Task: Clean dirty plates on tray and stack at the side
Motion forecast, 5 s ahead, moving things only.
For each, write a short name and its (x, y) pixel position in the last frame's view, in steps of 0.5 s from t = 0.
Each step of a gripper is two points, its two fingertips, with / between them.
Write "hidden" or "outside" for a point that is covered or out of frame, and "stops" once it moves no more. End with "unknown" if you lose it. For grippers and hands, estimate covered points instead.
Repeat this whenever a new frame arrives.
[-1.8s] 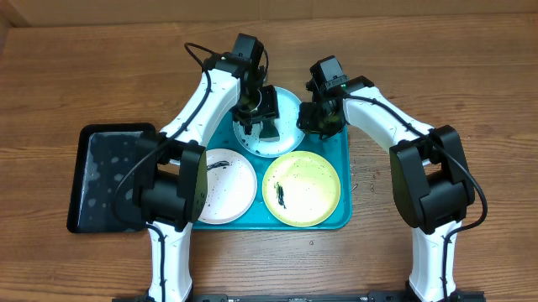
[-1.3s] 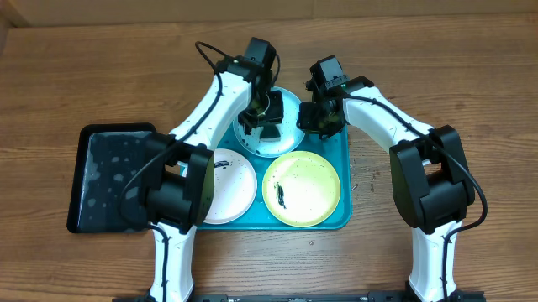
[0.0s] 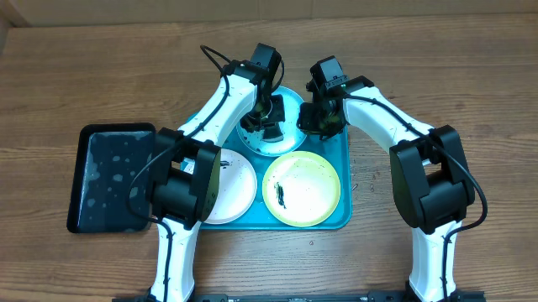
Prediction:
light blue plate: (272, 121) (269, 122) (268, 124) (268, 128) (267, 129) (268, 126) (272, 120) (272, 120) (271, 119) (271, 116) (270, 106)
green sponge: (272, 133) (260, 130) (249, 125) (259, 123) (267, 132) (244, 121) (235, 104) (257, 125) (259, 132) (223, 115) (169, 115)
robot's left gripper: (271, 126)/(271, 126) (263, 124)/(263, 124) (239, 119)/(239, 119) (264, 105)/(264, 105) (268, 127)/(269, 127) (233, 121)/(233, 121) (236, 90)/(236, 90) (278, 130)/(278, 130) (248, 130)/(248, 130) (228, 104)/(228, 104) (146, 111)/(146, 111)
robot's right gripper: (303, 129)/(309, 130) (302, 130)/(308, 130) (304, 132)/(304, 132) (305, 133)/(305, 133) (303, 130)/(303, 131) (302, 130)/(302, 130) (308, 122)/(308, 122) (311, 126)/(311, 126) (308, 128)/(308, 128) (309, 126)/(309, 126) (310, 101)/(310, 101)

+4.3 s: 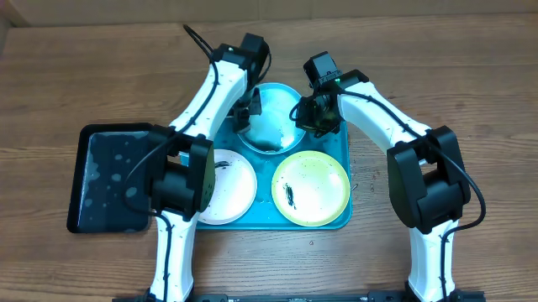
light blue plate: (271, 118) (272, 112) (267, 96) (274, 101) (282, 105) (277, 107) (294, 102) (305, 87) (313, 69) (344, 65) (419, 83)
green sponge: (242, 124) (195, 102) (130, 133) (129, 135) (128, 137) (128, 137) (128, 136) stops
robot's left gripper: (234, 118)/(235, 118) (184, 96)/(184, 96) (124, 126)/(124, 126) (120, 130)/(120, 130) (120, 130)/(120, 130) (120, 130)/(120, 130) (121, 130)/(121, 130) (123, 127)/(123, 126) stops
robot's right gripper: (307, 127)/(307, 127) (308, 115)/(308, 115) (303, 88)/(303, 88) (296, 91)/(296, 91) (301, 89)/(301, 89) (287, 100)/(288, 100) (322, 87)/(322, 87) (336, 88)/(336, 88) (354, 65)/(354, 65) (379, 75)/(379, 75) (470, 104)/(470, 104)

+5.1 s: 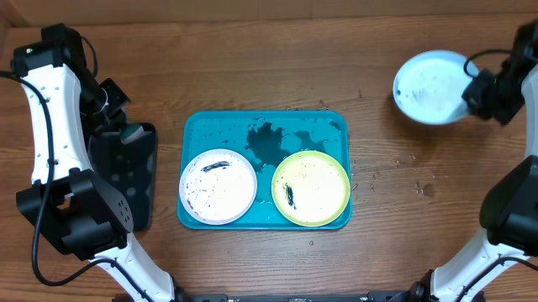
light blue plate: (435, 87) (420, 114) (414, 125) stops
white plate: (218, 186) (218, 186) (218, 186) (218, 186) (218, 186) (218, 186) (217, 186) (216, 177) (219, 154) (242, 145) (246, 145)
green sponge: (131, 133) (132, 132) (135, 130) (135, 129) (135, 129) (137, 128) (138, 128) (138, 128) (138, 128) (159, 118) (169, 114)
robot's left gripper: (125, 125)/(125, 125) (124, 124)/(124, 124) (128, 122)/(128, 121) (128, 122)/(128, 121) (128, 122)/(128, 121) (131, 120)/(131, 120) (131, 121)/(131, 120) (131, 120)/(131, 120) (131, 120)/(131, 120) (151, 112)/(151, 111) (183, 105)/(183, 105)
robot's right gripper: (467, 115)/(467, 115) (435, 138)/(445, 147) (318, 134)/(331, 136) (255, 166)/(278, 170) (224, 188)/(263, 195) (226, 209)/(246, 215) (229, 212)/(251, 222) (242, 207)/(242, 207) (258, 162)/(258, 162) (285, 138)/(285, 138) (275, 128)/(283, 124)

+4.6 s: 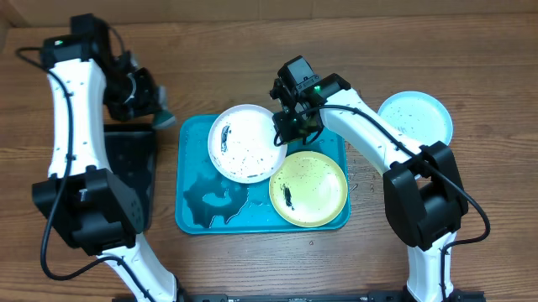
white plate: (247, 143) (245, 145) (244, 147) (242, 149) (242, 149) (242, 149) (242, 149) (247, 137) (255, 119) stops
green sponge: (163, 116) (170, 114) (177, 111) (184, 109) (184, 109) (184, 109) (184, 109) (192, 108) (221, 116) (252, 129) (258, 130)
robot's left gripper: (161, 109)/(161, 109) (183, 105)/(183, 105) (183, 105)/(183, 105) (183, 105)/(183, 105) (183, 105)/(183, 105) (183, 105)/(183, 105) (183, 105)/(183, 105) (185, 105)/(185, 105) (223, 107)/(223, 106) (255, 126)/(255, 126) (261, 123)/(261, 123)
robot's right gripper: (284, 135)/(284, 134) (273, 128)/(286, 123) (281, 134)/(295, 133) (283, 140)/(294, 139) (279, 127)/(291, 127) (272, 148)/(283, 148) (278, 151)/(284, 151) (281, 140)/(281, 140) (292, 116)/(292, 116) (293, 119)/(293, 119) (294, 123)/(294, 123)

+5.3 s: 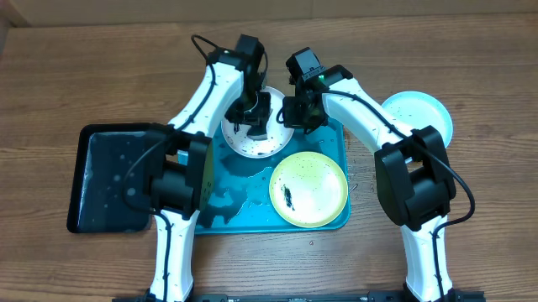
green sponge: (258, 130) (233, 124) (248, 130) (260, 136) (232, 131) (228, 128) (253, 130) (249, 141) (224, 126) (213, 95) (228, 109)
robot's left gripper: (256, 123)/(256, 123) (228, 116)/(228, 116) (245, 113)/(246, 113) (260, 130)/(260, 130) (216, 124)/(216, 124) (219, 123)/(219, 123) (257, 122)/(257, 122) (244, 133)/(244, 133) (209, 118)/(210, 118) (205, 85)/(205, 85) (243, 103)/(243, 103)

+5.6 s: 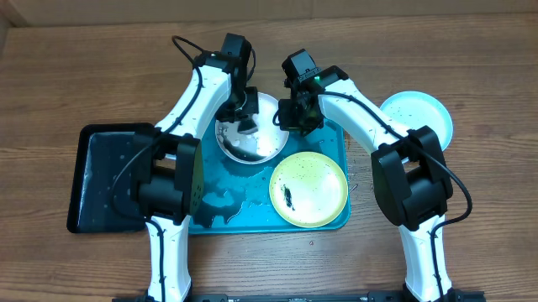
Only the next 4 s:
white plate: (251, 128) (252, 128) (254, 123) (253, 105) (249, 94) (251, 96) (253, 96) (251, 112) (346, 78)
green sponge: (247, 125) (223, 117) (208, 97) (157, 113) (121, 133) stops
robot's left gripper: (245, 118)/(245, 118) (216, 116)/(216, 116) (204, 84)/(205, 84) (131, 114)/(131, 113) (115, 126)/(116, 126) stops
robot's right gripper: (289, 127)/(289, 127) (288, 127)/(288, 127) (291, 124)/(291, 124) (297, 97)/(297, 97) (273, 84)/(273, 84) (264, 85)/(264, 85) (264, 85)/(264, 85) (281, 94)/(281, 94) (389, 89)/(389, 89)

